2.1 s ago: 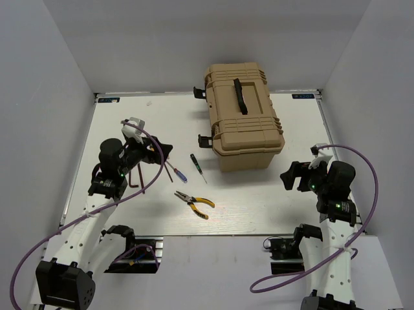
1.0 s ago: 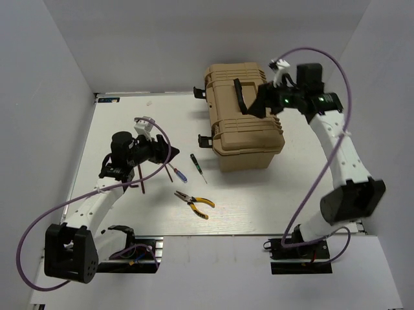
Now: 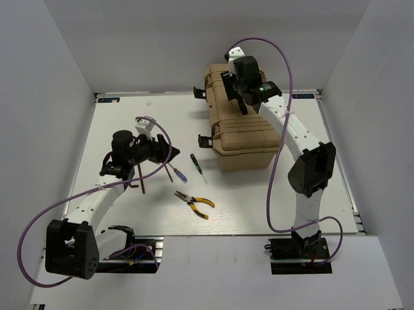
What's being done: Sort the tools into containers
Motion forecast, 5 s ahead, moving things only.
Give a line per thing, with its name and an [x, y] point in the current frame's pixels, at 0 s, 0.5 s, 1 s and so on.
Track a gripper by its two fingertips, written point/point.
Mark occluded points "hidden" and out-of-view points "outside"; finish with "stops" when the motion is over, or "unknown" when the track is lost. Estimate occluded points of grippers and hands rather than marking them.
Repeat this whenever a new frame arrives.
tan toolbox with hinged lid: [244, 117] [244, 117] [245, 118] [246, 122] [251, 119] [257, 115] [261, 114] [268, 113] stops
robot's left gripper: [168, 147]/[179, 150] [168, 146]/[179, 150] [171, 143]/[181, 146] [191, 127]/[200, 129] [213, 124]/[223, 125] [217, 126]/[229, 129] [217, 126]/[228, 129] [217, 125]/[228, 128] [216, 126]/[227, 129] stops
robot's right gripper: [230, 91]/[241, 86] [235, 93]/[244, 89] [238, 91]/[243, 90] [247, 93]/[251, 93] [265, 84]/[268, 86] [283, 79]/[285, 82] [304, 77]/[303, 80] [316, 82]/[315, 86] [324, 83]/[320, 91] [332, 80]/[327, 88] [338, 78]/[335, 84]

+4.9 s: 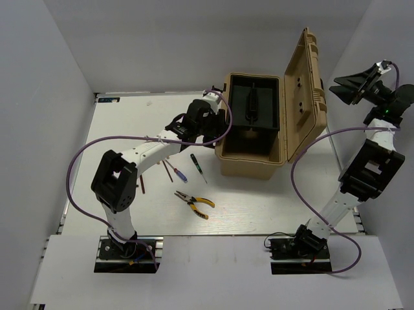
robot's left gripper: [214, 127]/[225, 129] [214, 127]/[225, 129] [215, 127]/[222, 129] [209, 130]/[221, 133] [207, 132]/[221, 136] [209, 136]/[217, 138] [211, 137]/[218, 138] [215, 141]/[222, 142] [216, 144]/[224, 144] [218, 150]/[236, 150] [198, 139]/[221, 138]
robot's right gripper: [336, 79]/[331, 86] [345, 69]/[345, 69] [336, 64]/[336, 64] [333, 72]/[336, 70] [341, 70]/[350, 69] [346, 70]/[357, 70] [337, 71]/[348, 71] [328, 76]/[338, 76] [322, 80]/[332, 79] [307, 84]/[316, 82] [280, 93]/[288, 89]

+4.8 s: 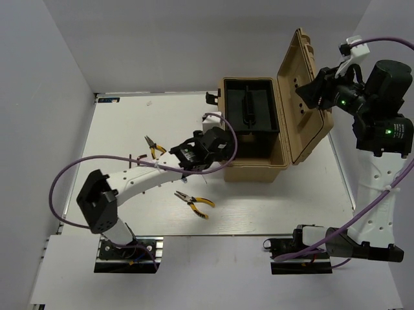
green and black screwdriver: [198, 167] [198, 167] [198, 167] [198, 167] [198, 167] [198, 167] [198, 168] [197, 169] [191, 158] [190, 133] [209, 123]
robot's left gripper: [211, 148]/[232, 148] [175, 142]/[199, 141] [143, 165]/[165, 159] [133, 174]/[150, 168] [125, 179]/[144, 173] [125, 179]/[144, 172] [125, 179]/[144, 172] [124, 178]/[143, 172] [140, 177]/[154, 174] [162, 180]/[175, 178] [172, 180]/[189, 176]
robot's right gripper: [297, 88]/[306, 85] [246, 104]/[254, 99] [193, 168]/[204, 150] [195, 174]/[196, 173] [188, 163]/[193, 157] [192, 160]/[198, 154] [189, 162]/[195, 157] [190, 165]/[193, 162] [184, 167]/[186, 165] [178, 124]/[181, 122] [232, 84]/[234, 84]

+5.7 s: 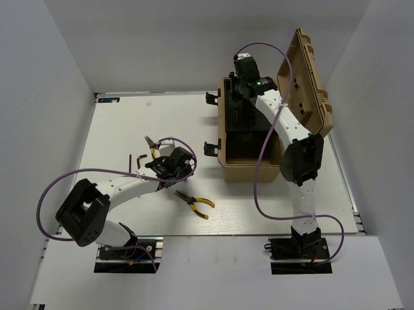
blue-handled screwdriver: [177, 172] [178, 171] [180, 169] [186, 154] [208, 120] [234, 100] [245, 112] [235, 113] stops
robot's left gripper: [171, 175]/[187, 170] [176, 174]/[190, 169] [180, 175]/[187, 173] [183, 161]/[186, 160] [197, 121]/[201, 121] [232, 112]/[235, 112] [232, 113]/[244, 111] [191, 116]/[191, 116] [125, 172]/[141, 165] [121, 177]/[135, 171] [122, 177]/[137, 170]
robot's right gripper: [233, 96]/[238, 96] [229, 104]/[237, 103] [230, 106]/[238, 105] [228, 106]/[228, 106] [241, 98]/[241, 98] [260, 93]/[260, 93] [253, 106]/[256, 105] [232, 116]/[232, 116] [171, 157]/[176, 153] [167, 175]/[172, 170] [166, 172]/[169, 169]

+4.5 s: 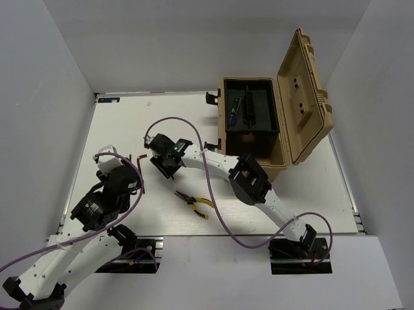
thin hex key: [167, 167] [166, 166] [170, 168] [182, 172] [183, 173] [184, 175] [185, 165] [193, 145] [232, 117] [256, 105] [258, 111]
robot's left gripper: [121, 177]/[135, 171] [122, 177]/[137, 170] [123, 177]/[137, 171] [124, 177]/[138, 171] [125, 176]/[139, 170] [126, 177]/[141, 171] [128, 178]/[142, 172] [130, 179]/[144, 174] [133, 179]/[147, 174] [134, 179]/[150, 173] [141, 181]/[160, 175]
robot's right gripper: [167, 175]/[172, 170] [166, 172]/[169, 169] [170, 170]/[170, 170] [187, 175]/[187, 174] [186, 176]/[187, 175] [187, 177]/[187, 177] [190, 169]/[190, 169] [187, 144]/[187, 144] [227, 109]/[227, 109] [263, 102]/[263, 102] [259, 112]/[264, 111]

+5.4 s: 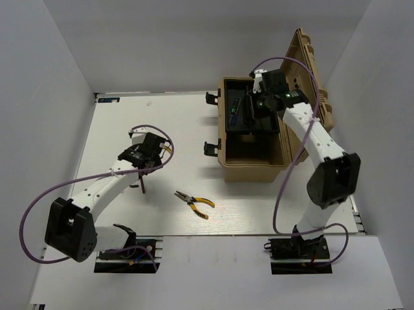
large reddish-brown hex key: [141, 173] [141, 173] [142, 173] [152, 164] [191, 127] [230, 90] [252, 100] [261, 108] hidden hidden [260, 110]
robot's left gripper: [138, 169]/[152, 164] [133, 166]/[144, 163] [139, 168]/[143, 167] [141, 168]/[141, 168] [156, 126]/[156, 126] [228, 86]/[228, 86] [256, 96]/[257, 96] [261, 99]/[266, 97] [241, 95]/[241, 95] [127, 138]/[141, 133] [122, 174]/[133, 169]
robot's right gripper: [250, 115]/[250, 115] [233, 126]/[233, 126] [231, 128]/[231, 128] [231, 130]/[231, 130] [236, 127]/[236, 127] [251, 116]/[251, 116] [266, 109]/[266, 109] [263, 114]/[263, 114] [247, 124]/[265, 113] [225, 144]/[225, 144] [225, 145]/[225, 145]

